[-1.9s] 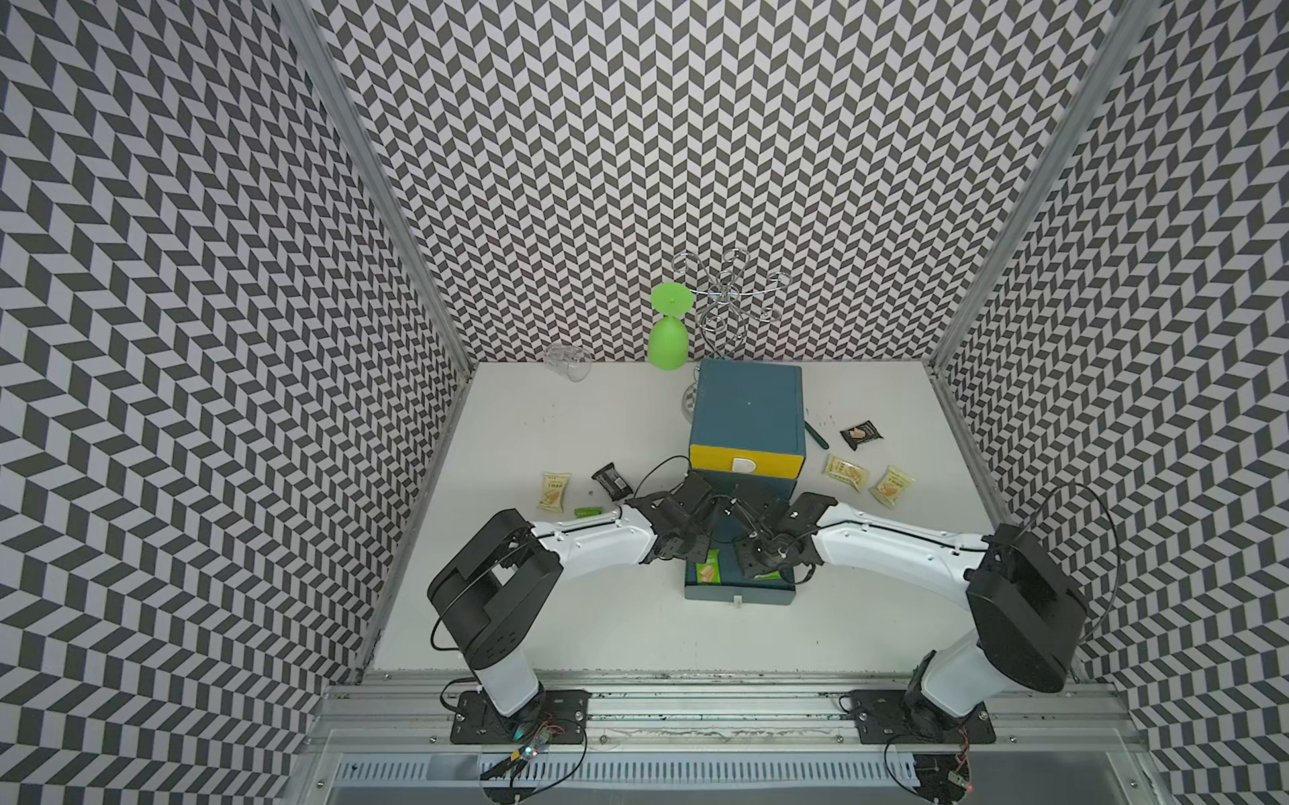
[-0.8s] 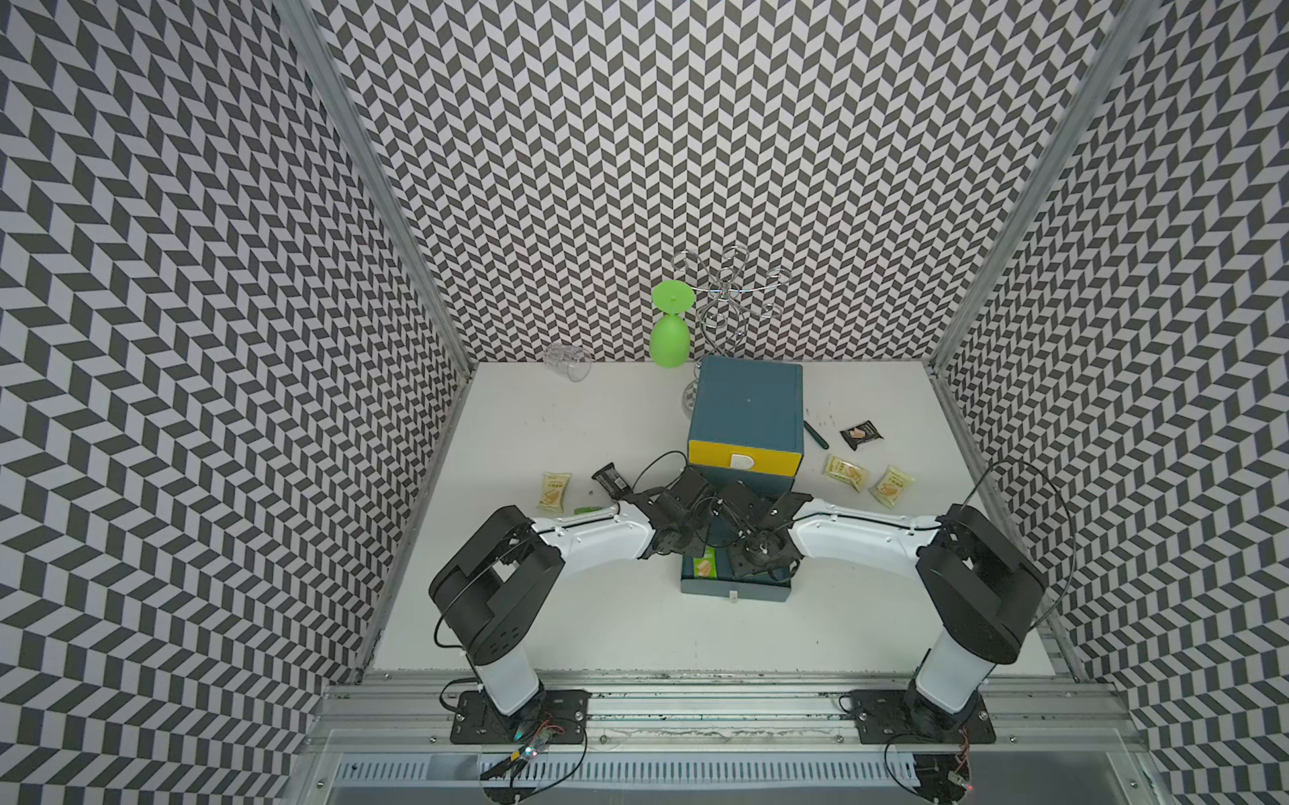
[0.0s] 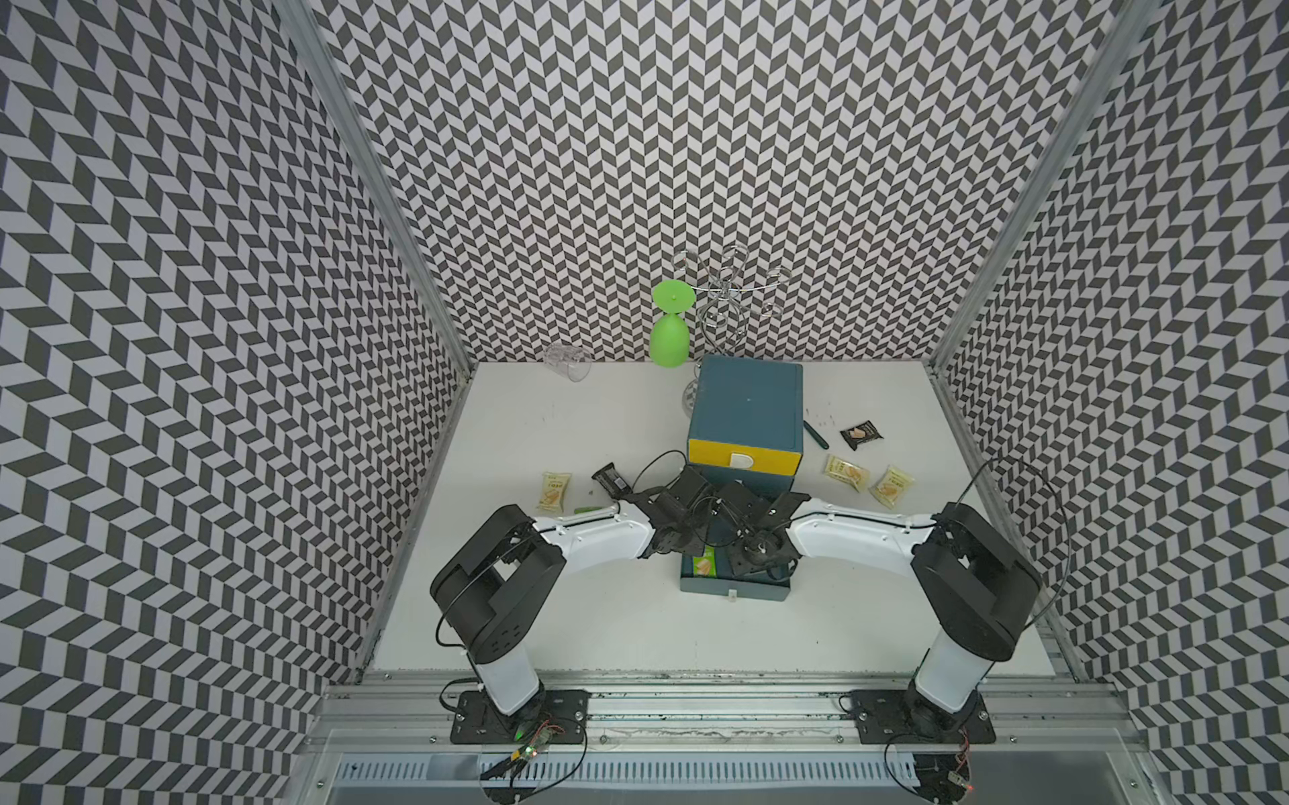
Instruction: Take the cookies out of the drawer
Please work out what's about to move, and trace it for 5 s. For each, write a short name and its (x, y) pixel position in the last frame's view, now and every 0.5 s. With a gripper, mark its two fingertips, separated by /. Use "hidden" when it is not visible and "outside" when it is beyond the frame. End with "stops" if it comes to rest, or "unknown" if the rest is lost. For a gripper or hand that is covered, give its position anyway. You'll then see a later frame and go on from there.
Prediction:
green cookie packet: hidden hidden (739, 515) hidden hidden (842, 511) hidden hidden hidden hidden hidden
robot's left gripper: (686, 533)/(694, 535) (687, 533)/(695, 535) (689, 533)/(697, 536) (690, 532)/(698, 535) (691, 531)/(700, 533) (686, 516)/(713, 522) (680, 518)/(708, 523) (705, 532)/(731, 539) (720, 539)/(746, 548) (712, 548)/(740, 559) (706, 552)/(733, 563)
robot's right gripper: (734, 561)/(761, 554) (740, 556)/(759, 551) (737, 527)/(756, 523) (821, 471)/(841, 474) (832, 506)/(855, 511) (823, 487)/(851, 493) (790, 536)/(814, 536) (782, 552)/(800, 551) (785, 555)/(793, 554) stops

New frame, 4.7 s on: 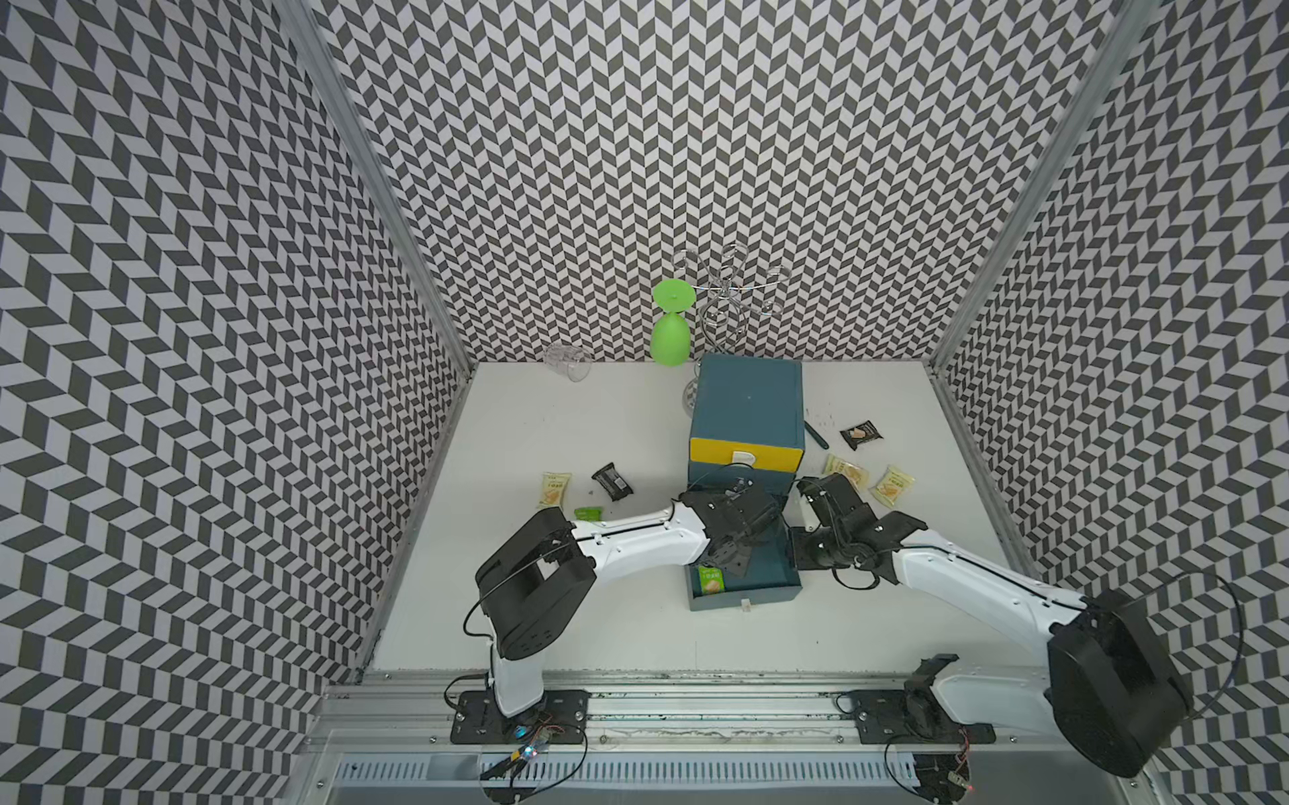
green cookie packet: (711, 576) (714, 572) (717, 569) (720, 566) (723, 562) (725, 563) (730, 563) (736, 563) (739, 560) (739, 559) hidden
robot's left gripper: (709, 546)/(739, 557) (705, 553)/(731, 565) (707, 538)/(734, 547) (710, 528)/(738, 535) (709, 532)/(738, 539) (715, 547)/(742, 557) (725, 555)/(750, 566) (739, 555)/(764, 564) (742, 534)/(770, 541) (736, 530)/(767, 540) (731, 555)/(767, 570)

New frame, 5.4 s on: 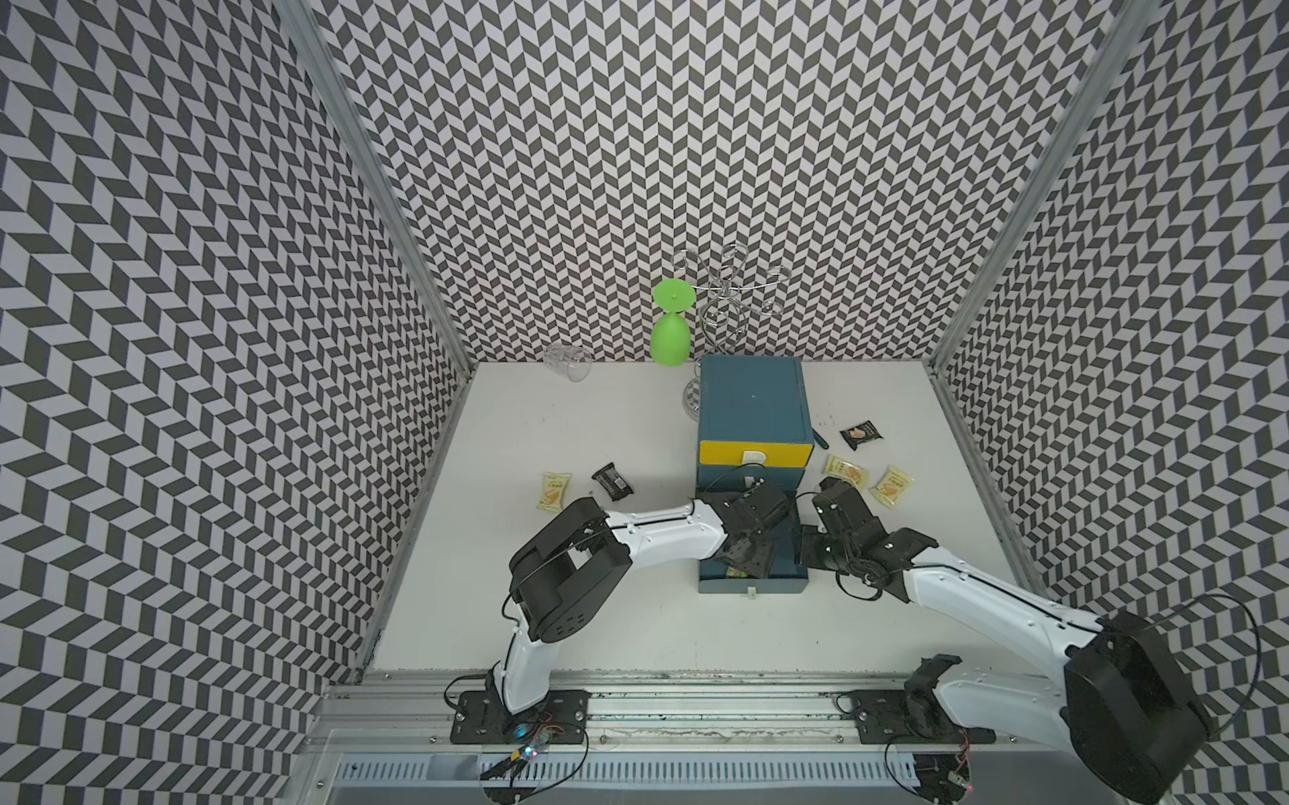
green cookie packet: (741, 561) hidden (757, 555) (757, 555) hidden (755, 557) (749, 557) (747, 551) (738, 546) (683, 547) (618, 549)
robot's left gripper: (733, 553)/(765, 565) (739, 552)/(758, 560) (745, 530)/(764, 537) (743, 537)/(777, 552) (745, 554)/(779, 568) (754, 553)/(774, 562) (745, 545)/(760, 551) (749, 526)/(763, 532) (742, 509)/(757, 514) (648, 530)/(663, 531) (607, 537)/(623, 536)

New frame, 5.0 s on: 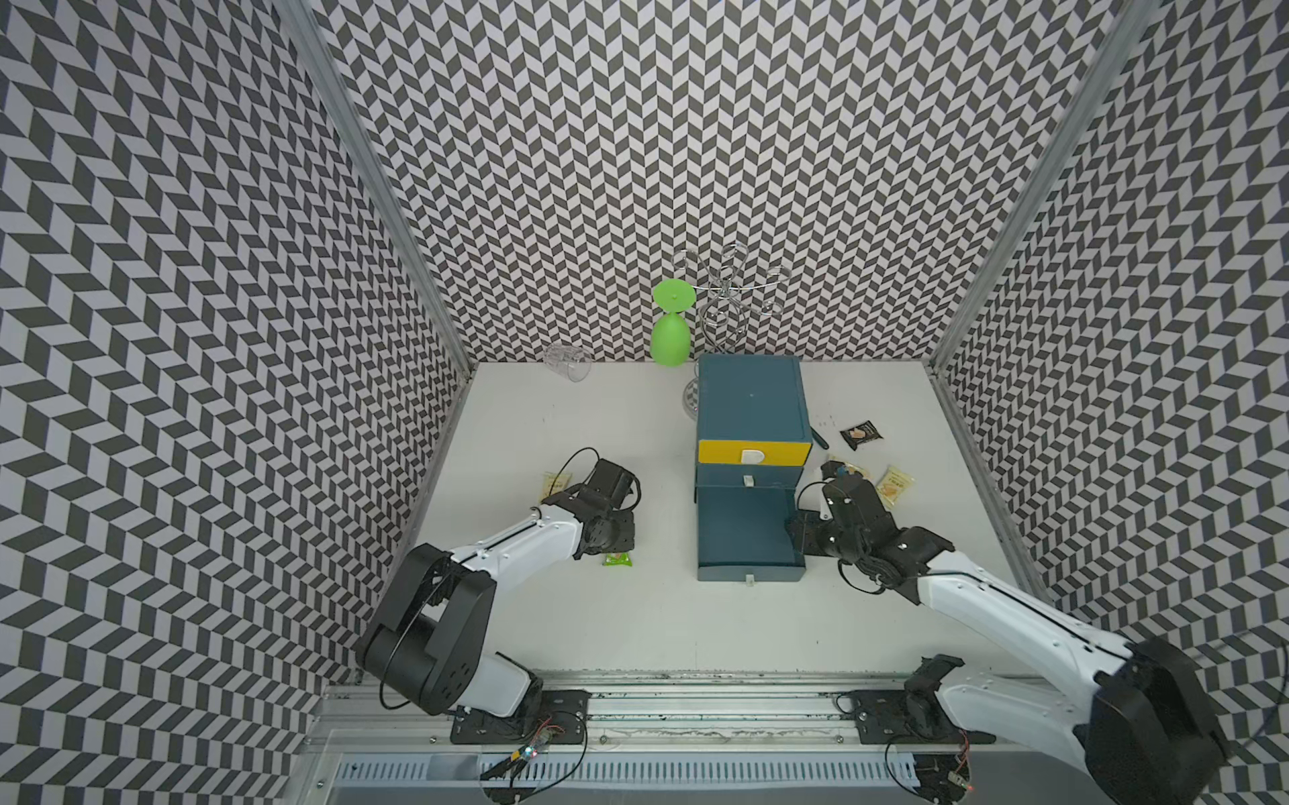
teal drawer: (749, 531) (749, 531) (749, 531) (749, 525) (749, 501) (749, 482) (746, 471) stops
robot's left gripper: (607, 537)/(623, 536) (615, 525)/(651, 524) (634, 498)/(671, 498) (622, 485)/(660, 485) (614, 505)/(652, 504) (610, 514)/(648, 513) (611, 518)/(648, 517) (615, 526)/(651, 524) (591, 485)/(629, 478) (546, 462)/(589, 447) (498, 488)/(546, 471)
robot's right gripper: (787, 523)/(809, 525) (782, 583)/(783, 582) (771, 617)/(772, 616) (762, 572)/(763, 572) (751, 530)/(751, 531) (754, 520)/(754, 521) (748, 506)/(748, 506) (750, 502)/(750, 503) (768, 531)/(772, 535) (842, 435)/(883, 446) (891, 459)/(942, 481)

